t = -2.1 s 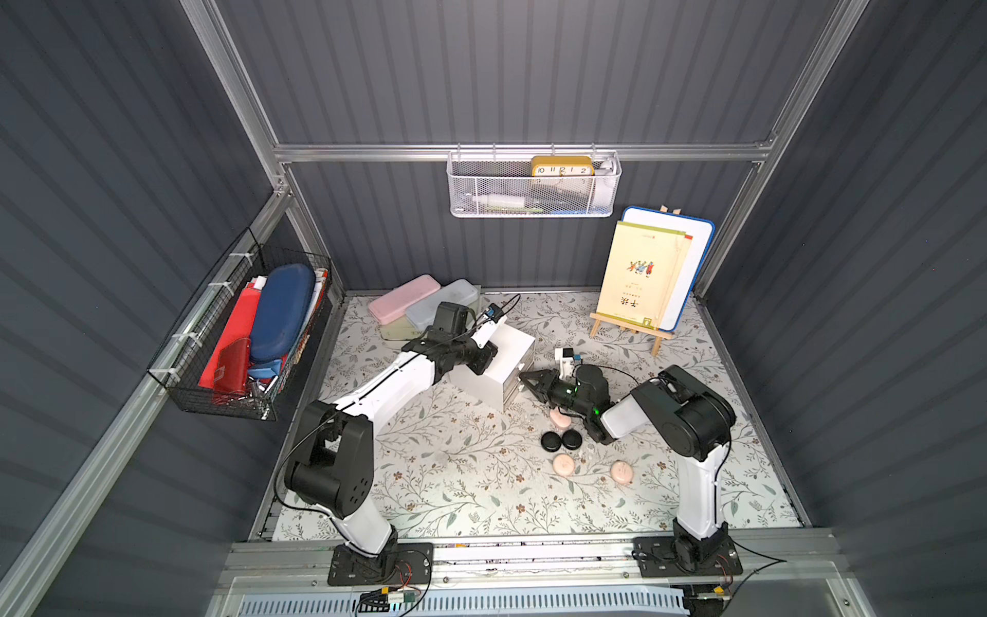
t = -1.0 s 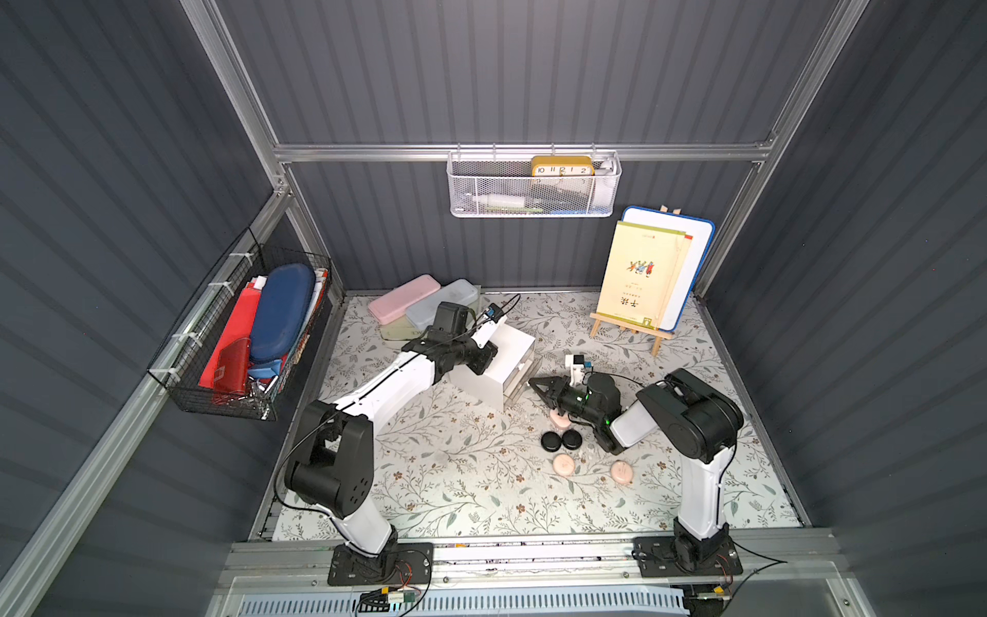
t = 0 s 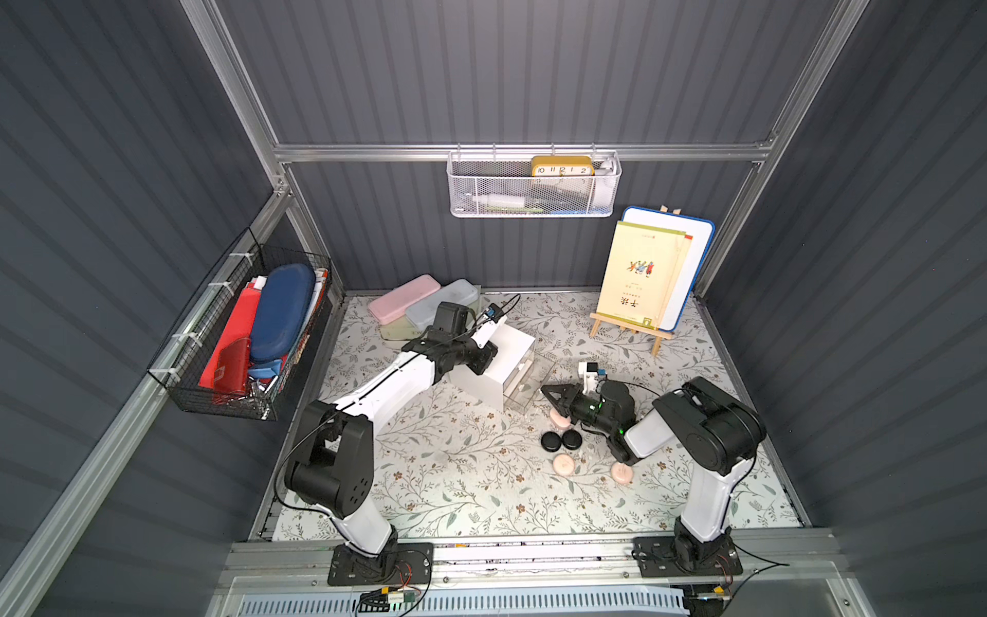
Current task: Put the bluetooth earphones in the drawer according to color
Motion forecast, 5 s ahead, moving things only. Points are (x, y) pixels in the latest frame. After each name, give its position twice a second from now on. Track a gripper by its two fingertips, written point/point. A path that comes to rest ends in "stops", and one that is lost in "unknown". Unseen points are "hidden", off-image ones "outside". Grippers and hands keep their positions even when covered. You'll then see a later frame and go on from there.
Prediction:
robot's left gripper: (495, 349)/(496, 350) (495, 349)/(496, 349) (494, 343)/(495, 344) (483, 307)/(501, 322) (486, 308)/(515, 335) (495, 331)/(522, 359) (489, 337)/(518, 366) (487, 339)/(517, 367) stops
robot's right gripper: (542, 388)/(543, 389) (543, 389)/(544, 390) (543, 388)/(546, 393) (551, 381)/(565, 385) (569, 407)/(595, 407) (558, 418)/(584, 413) (551, 420)/(576, 413) (550, 420)/(572, 414) (553, 420)/(572, 414) (556, 417)/(570, 413) (557, 408)/(572, 404)

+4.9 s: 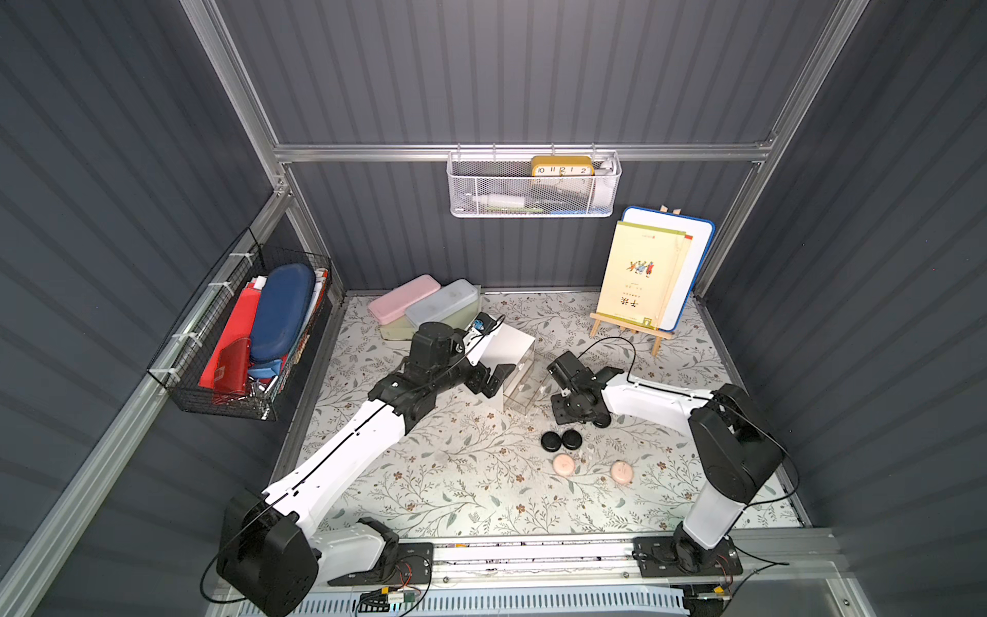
robot's left gripper: (482, 340)/(513, 367) (470, 332)/(503, 357) (454, 321)/(488, 344) (450, 319)/(484, 340) (450, 323)/(483, 342) (448, 322)/(482, 341) (448, 321)/(482, 340) (450, 315)/(484, 336) (469, 317)/(501, 341) (491, 325)/(522, 353) (500, 332)/(529, 361)
robot's right gripper: (557, 411)/(572, 408) (557, 386)/(573, 382) (538, 366)/(553, 362) (527, 371)/(541, 368) (523, 373)/(537, 370) (522, 372)/(537, 370) (520, 371)/(539, 369) (540, 364)/(562, 361) (590, 405)/(619, 406) (602, 452)/(633, 458) (604, 468)/(633, 476)

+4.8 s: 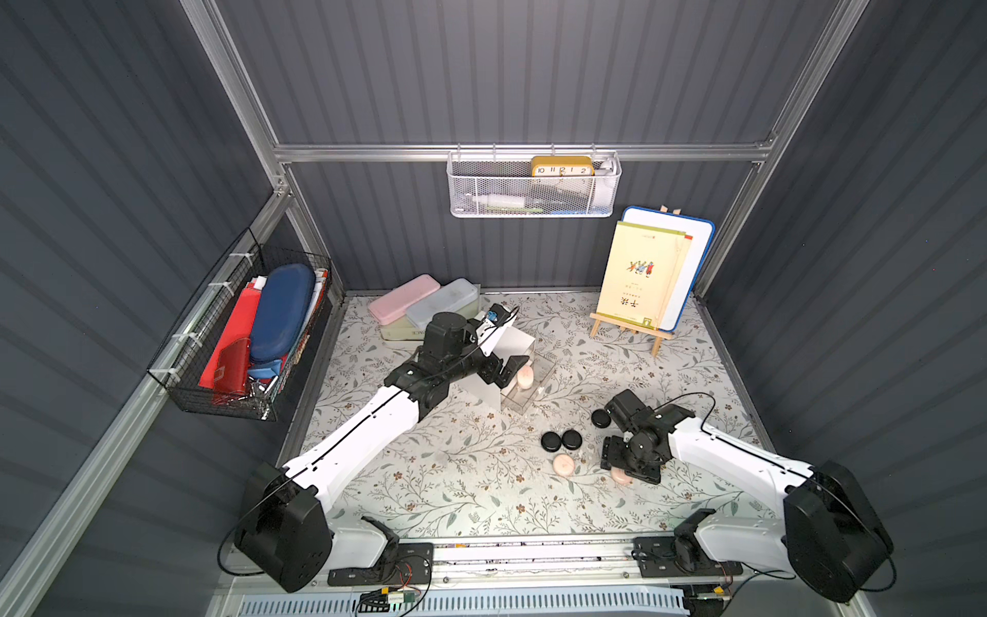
pink earphone case: (622, 472) (622, 472) (623, 471) hidden hidden hidden hidden hidden hidden hidden (540, 372)
robot's left gripper: (498, 330)/(527, 359) (500, 333)/(529, 361) (498, 332)/(527, 360) (497, 331)/(527, 359) (482, 325)/(514, 352) (464, 316)/(497, 340) (459, 315)/(492, 338) stops
robot's right gripper: (603, 464)/(633, 472) (606, 469)/(631, 476) (608, 468)/(629, 473) (608, 454)/(629, 460) (589, 416)/(609, 419) (565, 388)/(584, 389) (544, 369)/(562, 369) (532, 365)/(549, 366) stops

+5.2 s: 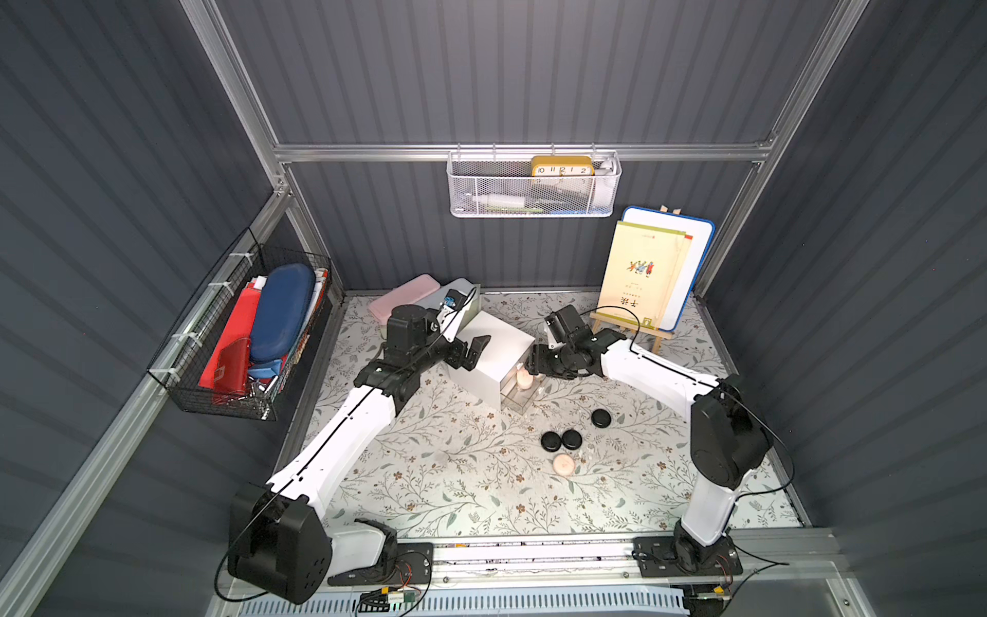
robot's left gripper: (455, 316)/(489, 338) (455, 316)/(489, 338) (456, 317)/(490, 339) (456, 317)/(490, 339) (462, 318)/(495, 342) (474, 333)/(508, 362) (472, 353)/(505, 381) (470, 355)/(503, 382) (471, 348)/(505, 375) (456, 321)/(492, 344) (457, 301)/(492, 325)
robot's right gripper: (526, 364)/(548, 366) (546, 364)/(551, 364) (545, 369)/(545, 369) (544, 368)/(544, 368) (558, 394)/(568, 393) (558, 448)/(585, 440) (550, 464)/(578, 455) (551, 468)/(573, 462) (554, 461)/(574, 455) (553, 413)/(573, 410) (530, 382)/(548, 379)

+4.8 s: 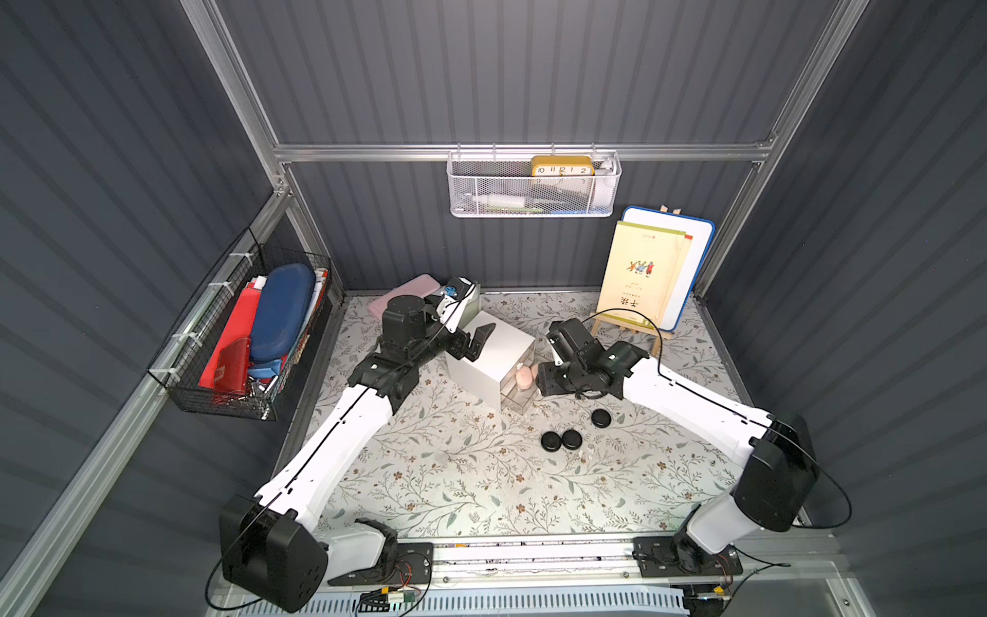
robot's left gripper: (458, 301)/(493, 326) (448, 304)/(482, 325) (448, 304)/(482, 325) (447, 305)/(481, 326) (446, 310)/(480, 330) (446, 311)/(480, 331) (458, 310)/(480, 324) (483, 327)/(484, 328) (488, 335)/(489, 336) (493, 346)/(494, 346) (494, 350)/(495, 350)
robot's right gripper: (537, 382)/(556, 379) (521, 378)/(539, 375) (517, 382)/(535, 379) (514, 381)/(532, 378) (513, 383)/(531, 380) (510, 383)/(532, 380) (536, 370)/(547, 370) (562, 390)/(562, 390) (550, 393)/(550, 393) (543, 387)/(543, 387) (530, 377)/(531, 377)

